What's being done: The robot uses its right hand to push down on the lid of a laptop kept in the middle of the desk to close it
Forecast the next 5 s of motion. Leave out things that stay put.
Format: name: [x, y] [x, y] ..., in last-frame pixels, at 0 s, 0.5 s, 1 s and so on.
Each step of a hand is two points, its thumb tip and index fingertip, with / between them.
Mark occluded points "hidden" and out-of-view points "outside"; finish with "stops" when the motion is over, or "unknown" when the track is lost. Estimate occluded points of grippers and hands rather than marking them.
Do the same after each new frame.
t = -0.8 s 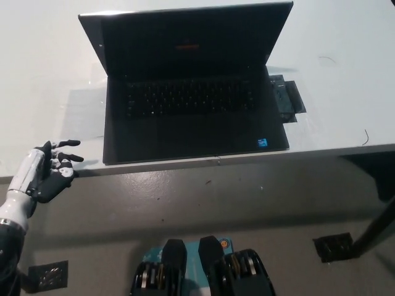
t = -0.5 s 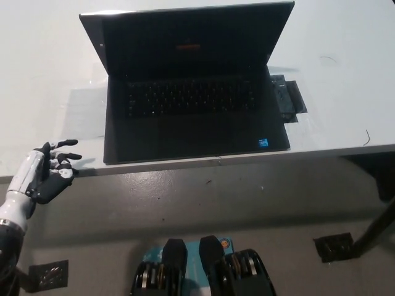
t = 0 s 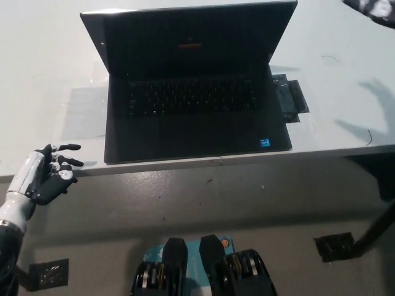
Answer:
gray Dell laptop: [193, 83] [193, 83] [193, 83] [193, 83] [192, 84] [193, 98] [194, 113] stops
left robot hand: [60, 157]/[81, 147] [60, 157]/[81, 148] [61, 154]/[82, 146] [64, 146]/[86, 139] [65, 136]/[87, 129] [65, 135]/[88, 128] [61, 127]/[84, 120] [61, 126]/[83, 119] stops
right robot hand: [343, 1]/[361, 0] [289, 0]/[299, 0] [240, 10]/[249, 0] [215, 28]/[229, 0] [216, 38]/[232, 0] [220, 68]/[245, 0] [241, 121]/[256, 53] [250, 149]/[271, 94] [250, 160]/[277, 111] [261, 157]/[293, 106] [327, 168]/[357, 120]

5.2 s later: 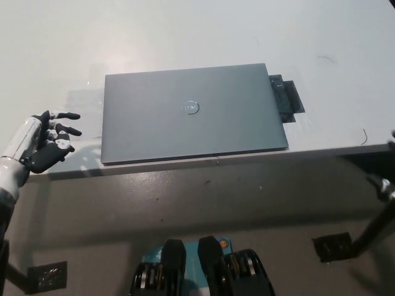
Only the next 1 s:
right robot hand: [367, 178]/[393, 133] [378, 208]/[394, 168] [378, 208]/[394, 170]

